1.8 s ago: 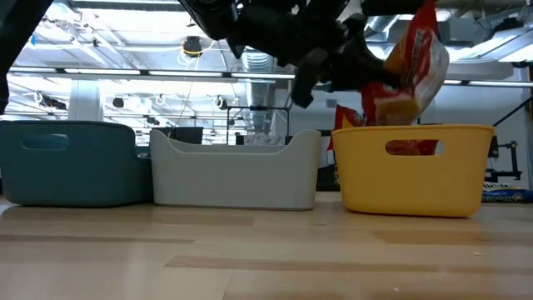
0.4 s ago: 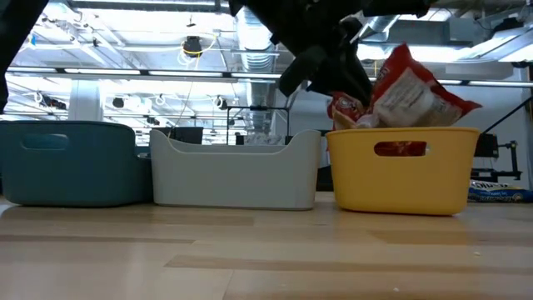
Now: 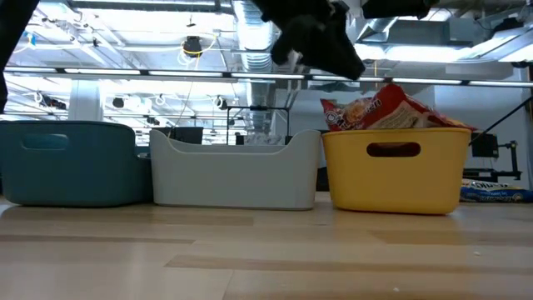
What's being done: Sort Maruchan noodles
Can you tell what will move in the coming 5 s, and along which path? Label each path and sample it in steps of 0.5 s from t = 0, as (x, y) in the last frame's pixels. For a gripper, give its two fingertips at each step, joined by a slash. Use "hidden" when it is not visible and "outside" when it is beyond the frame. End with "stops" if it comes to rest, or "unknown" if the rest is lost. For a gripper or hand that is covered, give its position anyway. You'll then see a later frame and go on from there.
red ramen packet: (408, 119) (408, 119) (408, 119) (408, 119) (423, 115) (454, 100) (466, 93) (466, 93) (460, 93) stops
red ramen packet: (360, 128) (360, 128) (360, 128) (360, 128) (365, 127) (378, 123) (383, 121) (383, 121) (367, 120) (356, 119) (356, 119)
yellow plastic basket: (396, 171) (396, 171) (396, 171) (396, 171) (406, 171) (438, 169) (451, 168) (451, 168) (444, 168) (440, 167) (440, 167)
robot's left gripper: (363, 70)/(359, 77) (271, 34)/(265, 32) (215, 24)/(215, 24) (206, 20)/(206, 20) (205, 24)/(205, 24) (205, 26)/(205, 26) (203, 32)/(203, 32) (204, 29)/(204, 29) (204, 29)/(204, 29) (205, 39)/(205, 39) (198, 97)/(201, 97)
robot's right gripper: (364, 9)/(366, 15) (369, 32)/(371, 38) (345, 109)/(345, 109) (346, 150)/(346, 150) (339, 158)/(339, 158) (348, 145)/(348, 145) (443, 123)/(443, 124) (482, 150)/(482, 150) (452, 167)/(452, 167) (419, 120)/(419, 120) (381, 121)/(381, 121)

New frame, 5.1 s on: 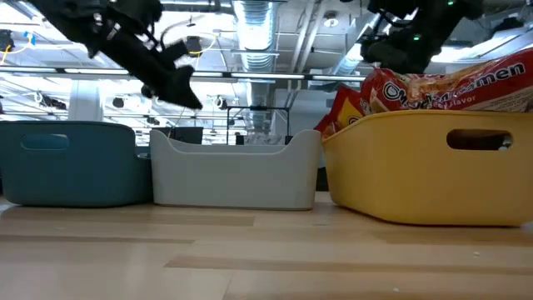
blue ramen packet: hidden hidden hidden hidden (191, 107) (140, 97) (115, 113) (114, 130) hidden hidden hidden
robot's left gripper: (198, 105)/(202, 106) (200, 142)/(213, 143) (191, 171)/(206, 173) (192, 178)/(194, 179) (202, 119)/(202, 119) (156, 68)/(156, 68) (130, 104)/(130, 104) (116, 120)/(116, 120) (141, 112)/(128, 118) (127, 74)/(107, 65) outside
robot's right gripper: (370, 119)/(371, 119) (342, 129)/(343, 130) (343, 128)/(344, 129) (343, 128)/(344, 129) (343, 128)/(344, 129) (343, 128)/(344, 128) (338, 124)/(339, 125) stops

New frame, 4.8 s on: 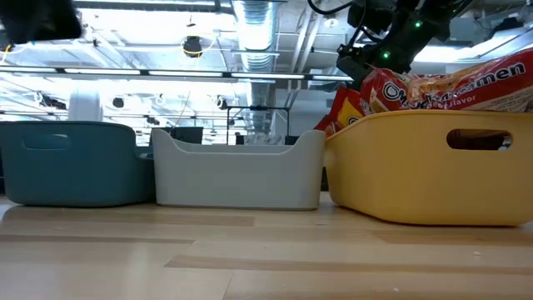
blue ramen packet: hidden hidden hidden hidden hidden (105, 62) (124, 107) (133, 133) (140, 146) stops
robot's left gripper: (17, 40)/outside outside outside outside outside (128, 34)/(128, 34) (136, 86)/(136, 86) (137, 103)/(137, 103) (165, 81)/(159, 79) (216, 51)/(211, 46) (197, 63)/(196, 55)
robot's right gripper: (338, 125)/(339, 125) (337, 124)/(338, 124) (335, 123)/(336, 123) (335, 123)/(336, 123) (333, 121)/(334, 122) (330, 118)/(330, 119) (332, 121)/(333, 121) (332, 120)/(333, 121) (332, 120)/(333, 121) (371, 132)/(380, 133) (433, 170)/(452, 164)

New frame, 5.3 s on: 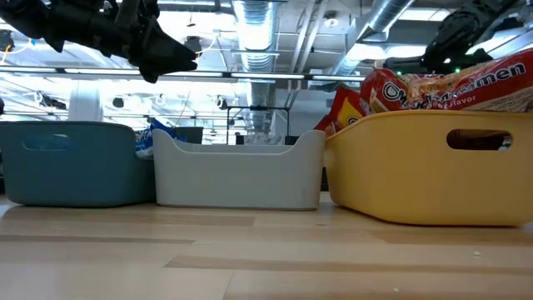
blue ramen packet: hidden hidden hidden hidden (210, 65) (117, 40) (97, 67) (76, 95) (72, 100) stops
robot's left gripper: (196, 63)/(195, 55) (196, 64)/(195, 55) (194, 37)/(193, 28) (183, 25)/(182, 15) (183, 26)/(182, 15) (183, 26)/(182, 16) (183, 28)/(182, 18) (182, 32)/(182, 22) (179, 36)/(175, 23) outside outside
robot's right gripper: (438, 183)/(458, 178) (449, 193)/(464, 189) (425, 170)/(425, 170) (320, 86)/(320, 86) (209, 22)/(209, 22) outside (110, 32)/(111, 35) (136, 49)/(146, 61) (226, 74)/(227, 76) (297, 82)/(297, 82) (304, 92)/(304, 92)

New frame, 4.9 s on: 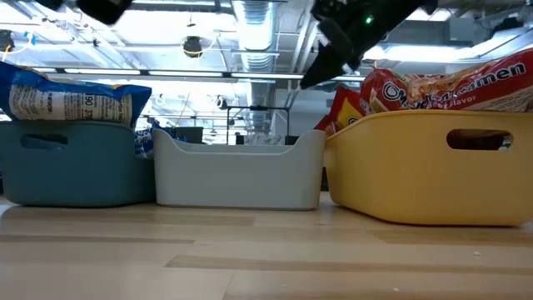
teal plastic basket: (77, 163) (77, 163) (97, 165) stops
blue ramen packet: (72, 100) (75, 103) (83, 116) (90, 130) (93, 137) stops
robot's left gripper: (54, 6)/(54, 6) outside (38, 105)/(38, 105) (58, 104)/(58, 104) (69, 129)/(69, 129) (125, 42)/(125, 42) (182, 15)/(182, 15) (191, 3)/(191, 3) outside outside outside
robot's right gripper: (303, 86)/(303, 86) (302, 94)/(302, 94) (302, 96)/(302, 96) (302, 96)/(302, 97) (301, 96)/(302, 96) (325, 80)/(325, 80) (358, 42)/(357, 46) outside/(392, 7) outside outside outside

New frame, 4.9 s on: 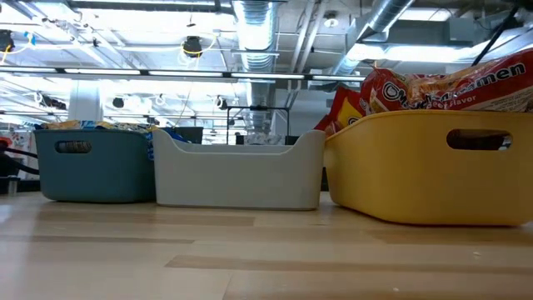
blue ramen packet: hidden hidden hidden (496, 223) (496, 222) (496, 222) (493, 217) (491, 212) (493, 218) (480, 204) (258, 96)
robot's right gripper: outside outside outside (517, 84)/(517, 84) (420, 76)/(432, 88) (509, 88)/(488, 113) outside/(517, 118) outside outside outside (260, 9)/(262, 12)

